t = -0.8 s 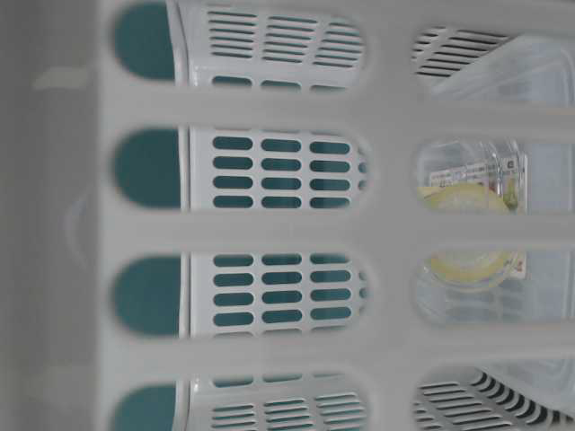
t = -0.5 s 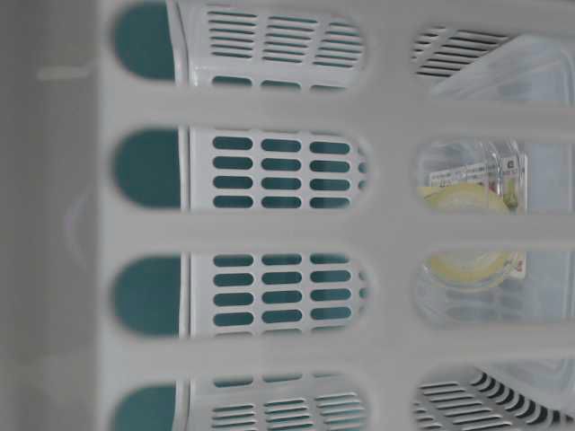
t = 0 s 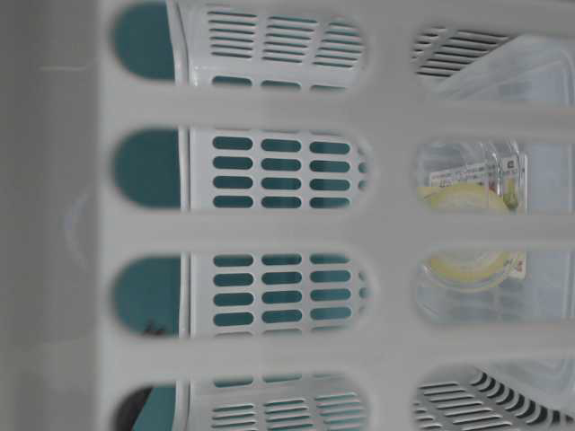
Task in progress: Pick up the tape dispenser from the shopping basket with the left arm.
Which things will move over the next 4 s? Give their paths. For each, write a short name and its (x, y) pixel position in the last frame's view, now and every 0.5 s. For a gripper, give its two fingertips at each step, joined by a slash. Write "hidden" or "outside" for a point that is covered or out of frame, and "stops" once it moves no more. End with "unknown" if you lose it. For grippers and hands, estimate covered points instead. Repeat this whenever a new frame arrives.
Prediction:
clear tape dispenser with yellow tape roll: (468, 214) (468, 214) (468, 214) (459, 227) (170, 199) (97, 190) (99, 189) (105, 188) (109, 187)
black robot gripper: (149, 325)/(164, 331) (251, 246)/(268, 251) (386, 195)/(407, 203) (417, 215)/(435, 232) (145, 194)/(159, 216) (76, 186)/(89, 209) (78, 185)/(92, 209) (83, 184)/(97, 207) (87, 183)/(101, 207)

